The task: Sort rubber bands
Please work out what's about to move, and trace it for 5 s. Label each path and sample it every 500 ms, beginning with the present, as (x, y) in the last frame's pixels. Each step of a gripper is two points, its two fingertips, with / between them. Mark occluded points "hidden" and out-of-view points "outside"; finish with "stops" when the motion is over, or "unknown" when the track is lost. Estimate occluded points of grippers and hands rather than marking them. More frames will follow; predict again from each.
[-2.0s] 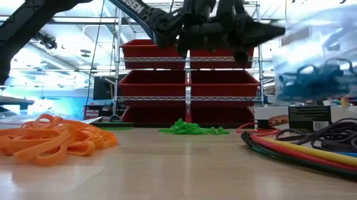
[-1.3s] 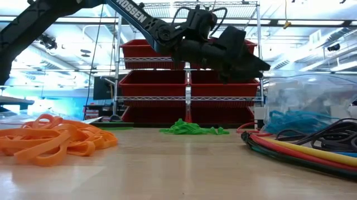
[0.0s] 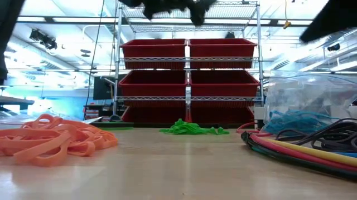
clear bag of blue rubber bands: (312, 103) (311, 106) (310, 113) stops
clear zipper bag: (31, 119) (31, 119) (31, 119) (31, 119) (31, 119) (31, 119) (31, 119) (31, 119) (31, 119) (31, 120) (37, 114)
stack of clear zipper bags: (50, 122) (50, 122) (50, 122) (50, 122) (50, 122) (50, 122) (50, 122) (50, 122) (50, 122) (50, 122) (57, 120)
robot's left gripper: outside outside (149, 2)/outside (115, 38)/(94, 21) (106, 72)/(90, 63) (113, 77)/(107, 69) (87, 93)/(72, 86) (51, 98)/(38, 92) (44, 121)/(30, 120) (42, 134)/(40, 135) (70, 91)/(70, 91)
robot's right gripper: (300, 45)/(300, 45) (306, 95)/(306, 95) (295, 106)/(295, 106) (289, 102)/(289, 102) (265, 98)/(265, 98) (204, 83)/(204, 83) (142, 40)/(142, 40) (144, 43)/(145, 44) (142, 40)/(147, 45) stops

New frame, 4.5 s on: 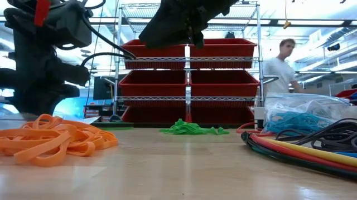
clear zipper bag: (31, 120) (37, 114) (44, 108) (42, 116) (44, 118) (42, 119) (38, 119) (35, 120) (43, 113) (66, 97) (120, 57)
stack of clear zipper bags: (50, 122) (57, 120) (64, 118) (64, 121) (65, 122) (65, 122) (65, 122) (65, 122) (67, 122) (74, 122) (74, 122)
robot's left gripper: (42, 134)/(40, 135) (70, 91)/(70, 91) (58, 100)/(58, 100) (56, 113)/(56, 113) (59, 122)/(58, 122) (61, 121)/(54, 121) (44, 119)/(35, 118) (45, 129)/(31, 130) (35, 137)/(35, 137) (71, 85)/(71, 85) (134, 40)/(134, 40)
robot's right gripper: (141, 40)/(147, 45) (141, 40)/(146, 45) (141, 39)/(146, 44) (142, 39)/(146, 44) (142, 40)/(146, 45) (142, 40)/(147, 45) (142, 39)/(147, 45) (141, 38)/(146, 44) (140, 36)/(145, 42) (140, 35)/(145, 41) (145, 33)/(151, 39)

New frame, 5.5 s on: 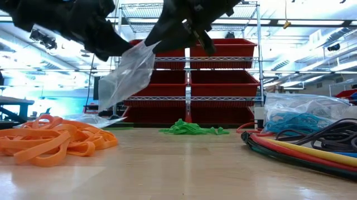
clear zipper bag: (126, 74) (126, 69) (126, 48) (142, 53) (154, 55) (165, 54) (171, 50) (173, 49) (175, 51) (180, 53) (185, 50)
robot's left gripper: (140, 53)/(140, 53) (139, 41)/(139, 41) (138, 28)/(138, 28) (136, 24)/(136, 24) (125, 46)/(125, 46) (129, 29)/(127, 25) (145, 2)/outside (160, 15)/outside (179, 40)/(168, 26) (169, 31)/(169, 31) (176, 32)/(176, 32)
robot's right gripper: (147, 45)/(153, 51) (145, 44)/(151, 50) (143, 44)/(149, 49) (157, 62)/(157, 62) (176, 48)/(176, 48) (181, 38)/(181, 38) (198, 37)/(198, 37) (202, 32)/(202, 32) (203, 32)/(203, 32) (204, 40)/(205, 44) (214, 48)/(216, 53)

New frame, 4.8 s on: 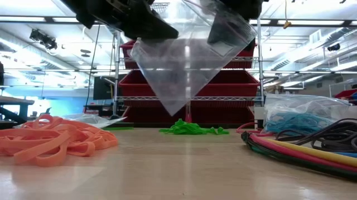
clear zipper bag: (187, 52) (182, 46) (177, 47) (174, 48) (168, 52) (170, 58) (176, 59) (179, 66) (187, 77) (195, 81) (203, 80)
robot's left gripper: (176, 33)/(176, 33) (167, 29)/(167, 29) (161, 35)/(161, 35) (159, 32)/(159, 32) (156, 43)/(156, 43) (169, 53)/(168, 53) (185, 65)/(183, 64) (185, 68)/(179, 62) (162, 69)/(154, 67) (155, 77)/(150, 82) (165, 114)/(160, 115)
robot's right gripper: (211, 44)/(212, 50) (215, 47)/(217, 51) (209, 39)/(210, 42) (214, 46)/(214, 48) (210, 48)/(210, 48) (190, 35)/(190, 35) (181, 29)/(181, 29) (194, 45)/(194, 45) (202, 60)/(202, 60) (214, 60)/(214, 60) (225, 56)/(225, 56)

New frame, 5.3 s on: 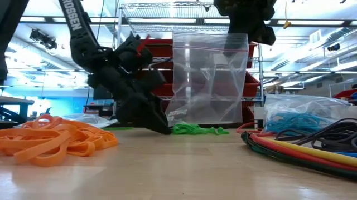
clear zipper bag: (208, 79) (205, 79) (201, 78) (196, 76) (189, 73) (186, 72) (187, 73) (188, 74) (190, 76) (186, 77) (182, 79)
green rubber band: (176, 131) (177, 79) (178, 27) (183, 18) (189, 38) (196, 94) (198, 108) (199, 109) (200, 110) (194, 114) (188, 119)
robot's left gripper: (173, 131)/(169, 135) (165, 134)/(165, 135) (172, 46)/(172, 46) (186, 26)/(186, 26) (190, 38)/(188, 40) (189, 24)/(186, 31) (183, 22)/(170, 26) (177, 56)/(173, 58) (171, 60)/(171, 60) (168, 63)/(168, 63) (165, 65)/(165, 65)
robot's right gripper: (226, 55)/(226, 55) (229, 55)/(229, 55) (227, 55)/(227, 55) (211, 53)/(211, 53) (206, 51)/(206, 51) (205, 50)/(205, 50) (201, 47)/(201, 47) (197, 44)/(197, 44) (199, 45)/(201, 48) (198, 40)/(204, 50) outside

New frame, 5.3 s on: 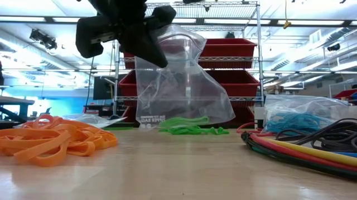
clear zipper bag: (180, 79) (177, 79) (174, 78) (173, 78) (176, 80) (187, 81) (201, 84) (206, 85) (218, 90) (221, 92) (221, 92)
green rubber band: (185, 121) (179, 118) (173, 115) (169, 113) (173, 117) (186, 119) (201, 124) (202, 125) (218, 131) (221, 132) (221, 132)
robot's left gripper: (164, 65)/(164, 65) (163, 60)/(163, 60) (159, 60)/(159, 60) (166, 57)/(166, 57) (170, 56)/(167, 57) (188, 40)/(180, 46) (160, 48)/(157, 51) (179, 54)/(182, 53) (168, 76)/(172, 79) (160, 122)/(160, 122) (161, 137)/(161, 137)
robot's right gripper: outside/(184, 2) (192, 23)/(188, 25) (200, 48)/(196, 48) (198, 52)/(197, 52) (213, 62)/(213, 62) (213, 49)/(213, 49) (225, 55)/(225, 55) (225, 55)/(225, 55) (236, 58)/(236, 58) stops

